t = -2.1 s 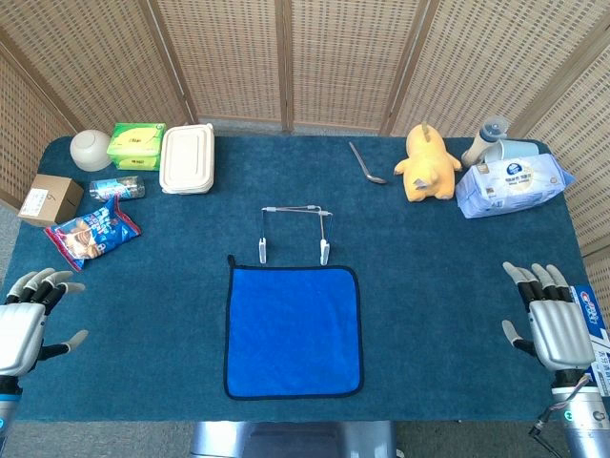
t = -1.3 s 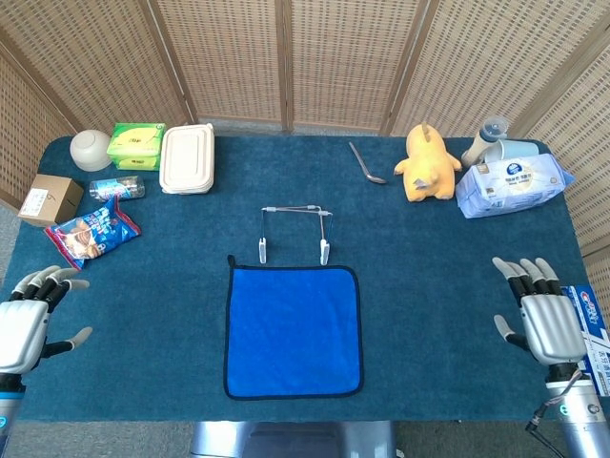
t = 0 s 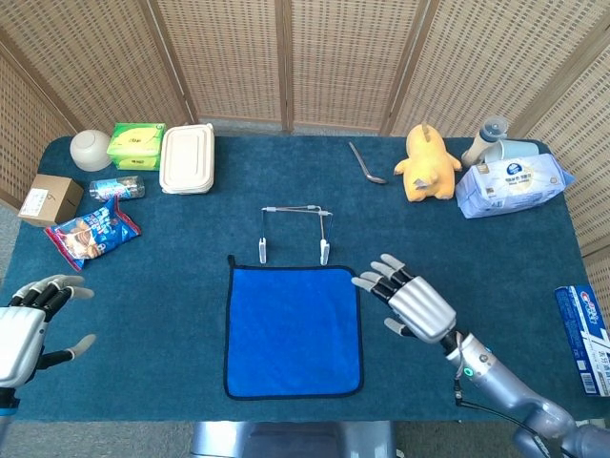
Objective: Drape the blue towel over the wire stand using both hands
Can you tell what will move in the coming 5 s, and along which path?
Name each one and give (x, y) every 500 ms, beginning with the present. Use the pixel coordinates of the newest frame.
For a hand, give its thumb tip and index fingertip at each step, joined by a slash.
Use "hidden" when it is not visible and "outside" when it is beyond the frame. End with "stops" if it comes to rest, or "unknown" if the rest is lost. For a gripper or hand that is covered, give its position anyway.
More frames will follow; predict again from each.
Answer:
left robot hand: (93, 337)/(92, 294) (100, 339)/(101, 298) (103, 340)/(103, 299) (105, 340)/(105, 300) (103, 340)/(103, 301) (100, 340)/(100, 301) (96, 341)/(95, 301) (96, 340)/(95, 299) (95, 338)/(94, 298) (101, 340)/(104, 299) (139, 341)/(153, 305)
right robot hand: (386, 321)/(353, 281) (367, 328)/(328, 297) (360, 331)/(319, 304) (362, 329)/(321, 302) (356, 329)/(315, 303) (346, 326)/(306, 301) (333, 322)/(295, 299) (331, 324)/(312, 316) (328, 324)/(318, 323) (329, 321)/(319, 321) (331, 319)/(321, 319)

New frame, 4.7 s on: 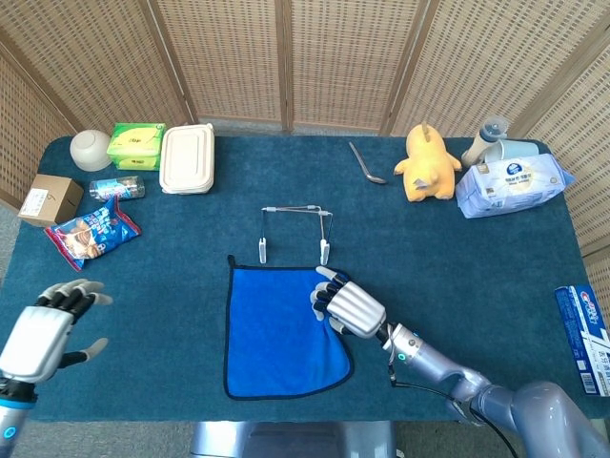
left robot hand: (106, 341)/(112, 301) (161, 341)/(180, 308) (186, 342)/(209, 313) (204, 343)/(231, 315) (212, 341)/(239, 313) (217, 337)/(245, 310) (225, 334)/(252, 307) (230, 332)/(258, 306) (238, 329)/(263, 306) (247, 324)/(268, 309) (250, 321)/(260, 316)
right robot hand: (330, 319)/(320, 319) (332, 320)/(321, 320) (332, 320)/(322, 320) (333, 319)/(323, 319) (334, 318)/(324, 318) (335, 317)/(325, 317) (337, 315)/(327, 315) (338, 314)/(329, 314) (341, 312)/(331, 311) (344, 308)/(334, 308) (344, 306)/(335, 306)

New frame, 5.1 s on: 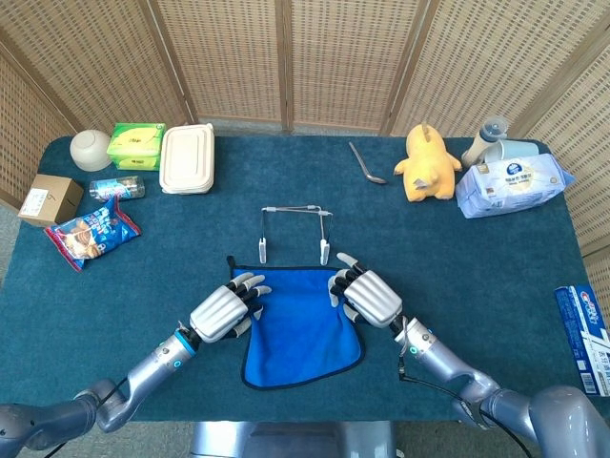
blue towel: (297, 324) (295, 322) (295, 317) (295, 300) (290, 267) (286, 236) (287, 212) (286, 205) (285, 209) (288, 213) (290, 214)
left robot hand: (250, 321)/(257, 318) (243, 316)/(251, 312) (237, 308)/(245, 304) (228, 290)/(237, 286) (212, 253)/(224, 248) (210, 218)/(222, 211) (216, 191)/(228, 185) (220, 183)/(231, 178) (221, 188)/(231, 184) (222, 195)/(233, 190) (224, 198)/(234, 193)
right robot hand: (344, 305)/(335, 305) (340, 307)/(330, 305) (340, 300)/(330, 298) (348, 279)/(338, 276) (355, 246)/(343, 242) (354, 216)/(342, 211) (352, 191)/(341, 187) (348, 185)/(336, 180) (345, 189)/(334, 185) (346, 192)/(336, 188) (349, 194)/(338, 189)

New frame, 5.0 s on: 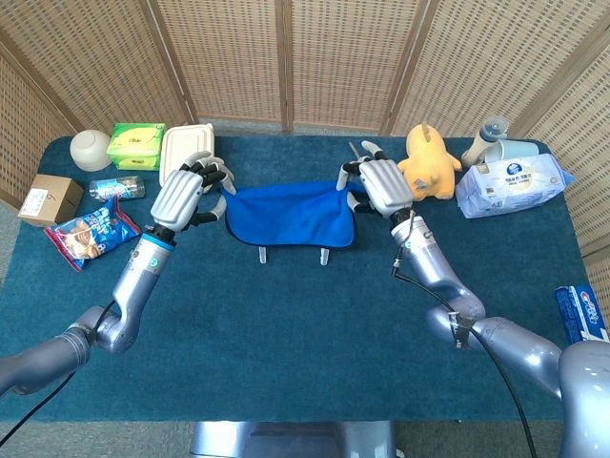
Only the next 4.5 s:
blue towel: (290, 214) (293, 218) (289, 218) (288, 221) (296, 225) stops
left robot hand: (224, 198)/(234, 193) (227, 202)/(237, 198) (221, 204)/(231, 198) (220, 207)/(230, 198) (219, 213)/(231, 184) (214, 214)/(225, 171) (183, 223)/(189, 181) (115, 261)/(115, 220) (49, 319)/(43, 284) (26, 360)/(21, 329)
right robot hand: (349, 194)/(338, 189) (353, 198)/(343, 193) (352, 199)/(343, 194) (353, 201)/(345, 198) (359, 206)/(351, 195) (372, 212)/(358, 188) (398, 211)/(385, 182) (429, 222)/(420, 197) (473, 260)/(465, 239) (508, 293)/(501, 276)

